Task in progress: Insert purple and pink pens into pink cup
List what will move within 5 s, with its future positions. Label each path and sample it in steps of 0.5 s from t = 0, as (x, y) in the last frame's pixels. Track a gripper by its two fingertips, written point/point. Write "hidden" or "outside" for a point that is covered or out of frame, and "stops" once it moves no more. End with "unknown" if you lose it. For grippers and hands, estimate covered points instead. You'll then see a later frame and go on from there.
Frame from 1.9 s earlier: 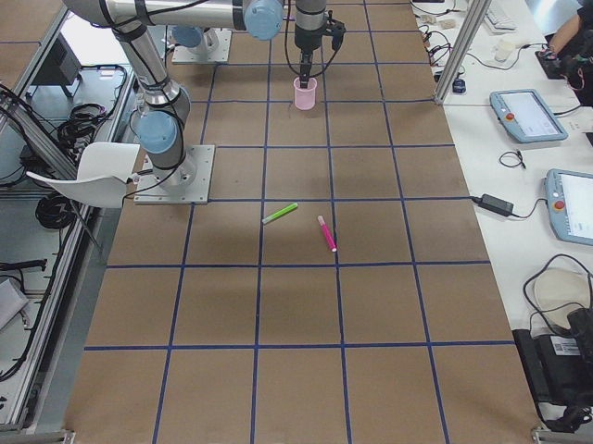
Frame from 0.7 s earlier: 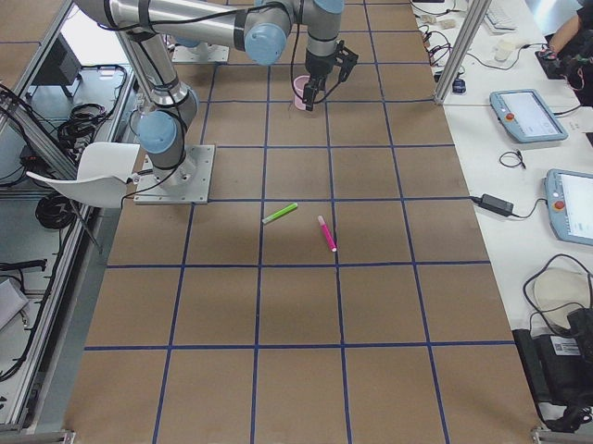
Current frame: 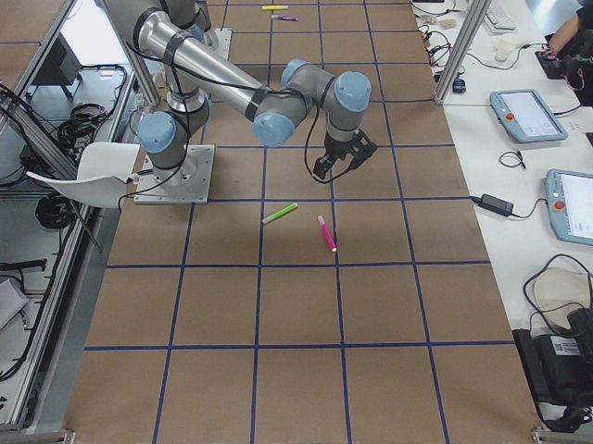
pink pen: (327, 233) (327, 233) (327, 233) (327, 233) (327, 233) (333, 221) (344, 200) (355, 178) (347, 147) (333, 114) (319, 81)
robot's left gripper: outside outside outside outside/(299, 5) (297, 4)/(294, 14) (296, 10)/(293, 20) (295, 13)/(292, 21) (294, 16)/(292, 23) (294, 19)/(293, 21) (296, 16)/(295, 18) (300, 12)/(300, 14)
robot's right gripper: (341, 160)/(322, 177) (340, 199)/(319, 216) (340, 228)/(319, 245) (341, 238)/(320, 252) (339, 241)/(321, 252) (338, 241)/(327, 248) (339, 241)/(335, 244) (366, 198)/(362, 201) (368, 125)/(364, 127) (347, 81)/(344, 83) (328, 72)/(325, 74)

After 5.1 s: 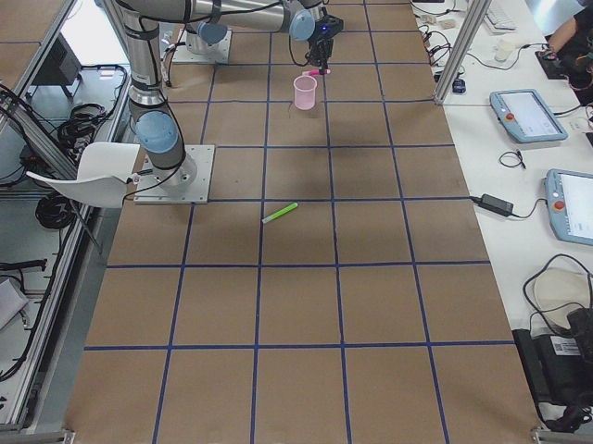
pink pen: (316, 72) (316, 75) (316, 79) (314, 83) (309, 88) (305, 93) stops
robot's left gripper: (301, 13)/(301, 14) (305, 12)/(304, 13) (307, 14)/(306, 15) (311, 11)/(310, 12) (320, 7)/(319, 8) (333, 17)/(332, 18) (337, 34)/(336, 36) (331, 46)/(331, 48) (326, 55)/(326, 57) (322, 60)/(322, 62) (322, 67)/(322, 69)
robot's right gripper: (326, 73)/(323, 75) (326, 76)/(324, 78) (327, 79)/(324, 81) (327, 74)/(320, 82) (337, 71)/(326, 85) (347, 92)/(331, 107) (326, 87)/(313, 101) (316, 85)/(309, 101) (313, 76)/(311, 94) (313, 69)/(311, 88) (312, 68)/(311, 87)

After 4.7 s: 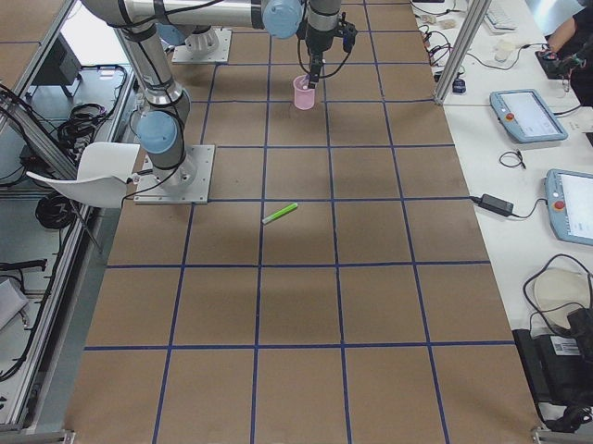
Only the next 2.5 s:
robot's left gripper: (322, 63)/(322, 66) (321, 68)/(321, 70) (322, 63)/(322, 71) (333, 34)/(333, 44) outside outside

